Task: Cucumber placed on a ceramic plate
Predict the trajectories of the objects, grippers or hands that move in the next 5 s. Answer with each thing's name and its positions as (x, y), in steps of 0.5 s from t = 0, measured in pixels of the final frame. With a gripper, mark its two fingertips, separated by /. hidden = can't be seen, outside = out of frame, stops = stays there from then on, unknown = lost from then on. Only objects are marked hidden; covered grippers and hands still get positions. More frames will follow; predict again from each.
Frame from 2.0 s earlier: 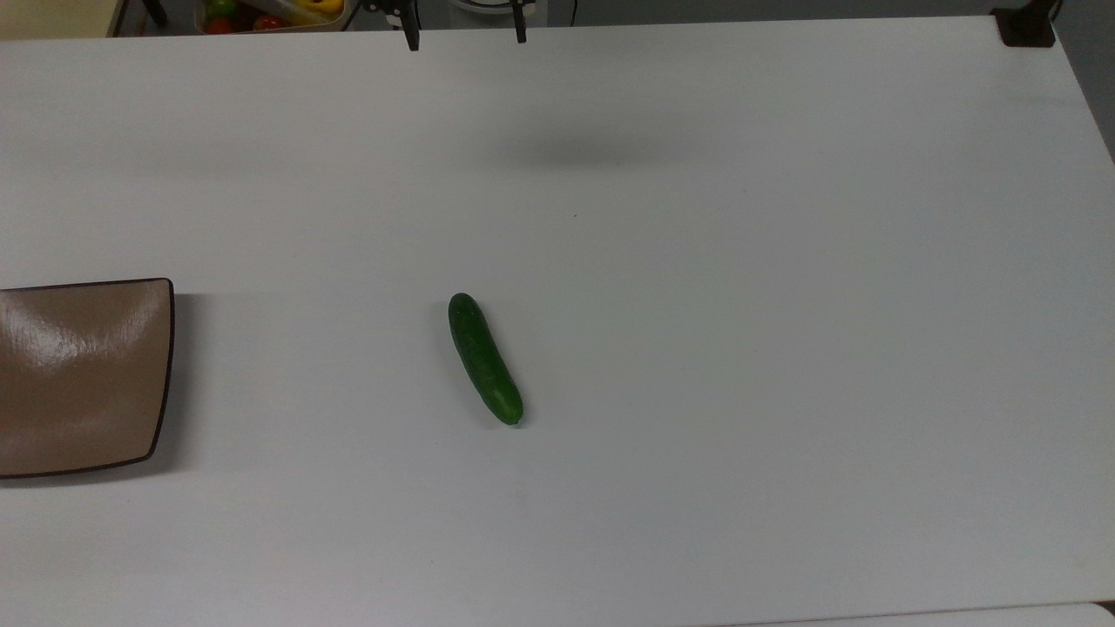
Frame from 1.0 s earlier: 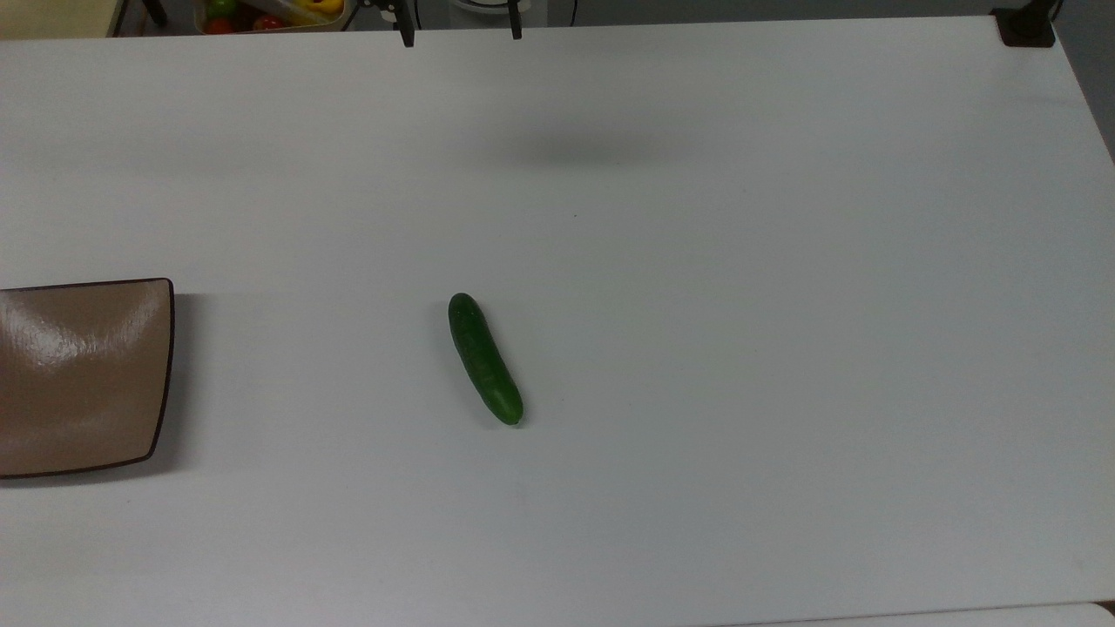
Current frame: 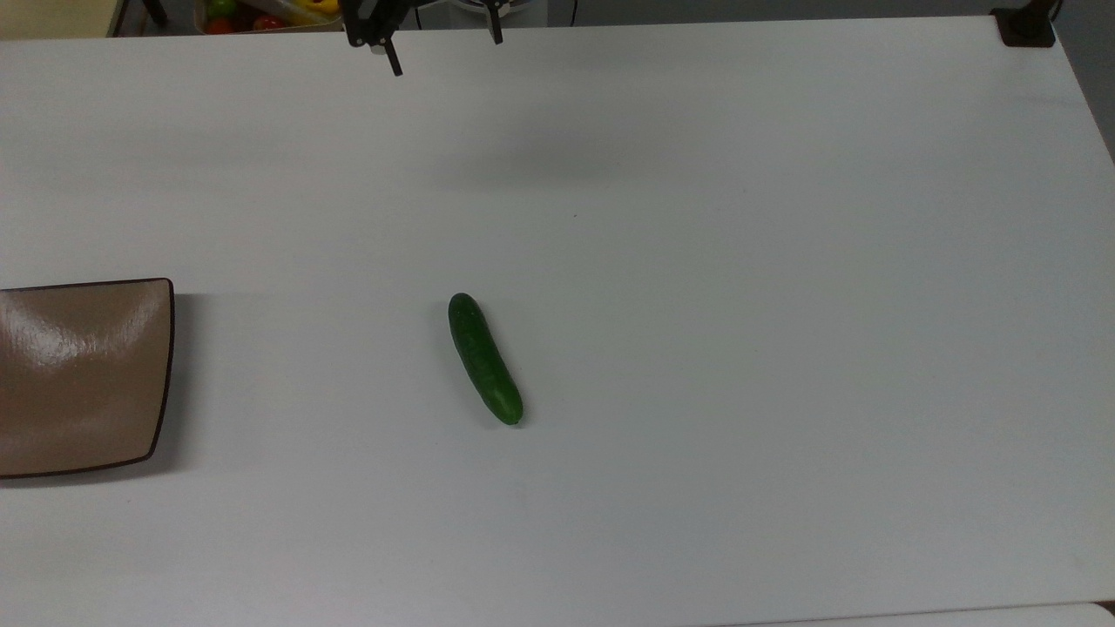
green cucumber: (484, 359) (484, 359) (484, 359) (484, 359) (484, 359) (484, 359) (484, 359) (488, 360) (481, 349) (445, 232) (399, 130)
gripper: (402, 73)/(492, 45) (396, 125)/(485, 97) (399, 205)/(485, 177) (403, 283)/(484, 258) (421, 337)/(496, 315) (432, 357)/(506, 337) (437, 361)/(505, 344) (457, 361)/(491, 353) (447, 345)/(484, 336) (420, 223)/(462, 216) (373, 106)/(418, 100)

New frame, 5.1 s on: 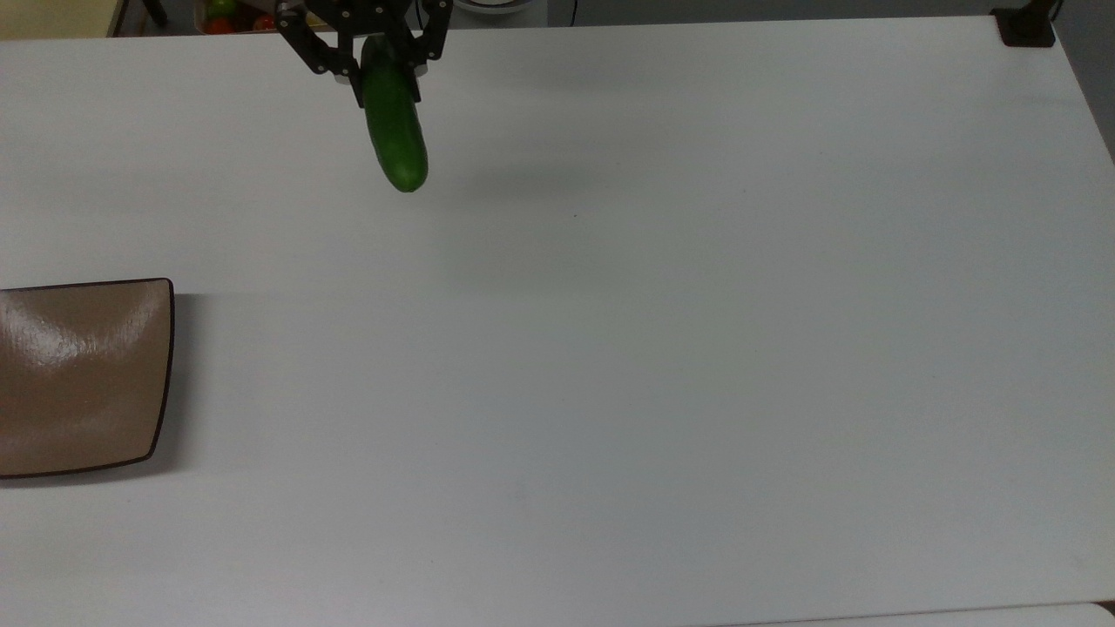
green cucumber: (392, 115) (286, 130) (159, 197) (66, 286) (45, 343) (44, 370) (59, 374) stops
gripper: (368, 104)/(412, 98) (288, 103)/(332, 100) (126, 183)/(172, 186) (57, 279)/(103, 286) (33, 330)/(77, 338) (21, 343)/(77, 353) outside/(89, 347) (10, 236)/(116, 252) (193, 30)/(290, 38) outside (446, 41)/(540, 36)

